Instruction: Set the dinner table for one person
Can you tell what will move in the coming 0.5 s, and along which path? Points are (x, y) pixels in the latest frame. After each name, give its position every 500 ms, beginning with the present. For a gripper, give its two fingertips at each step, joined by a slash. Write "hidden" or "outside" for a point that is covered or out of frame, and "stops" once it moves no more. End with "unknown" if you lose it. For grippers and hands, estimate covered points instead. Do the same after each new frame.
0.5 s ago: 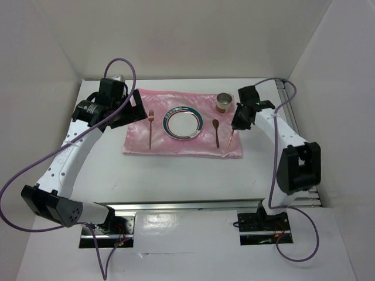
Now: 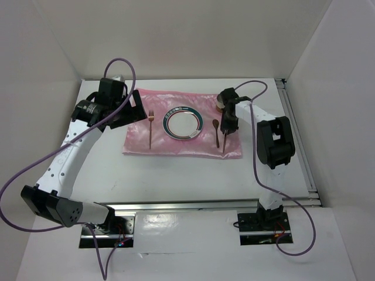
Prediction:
robot's right gripper: (224, 133)/(228, 133) (230, 112)/(248, 118)

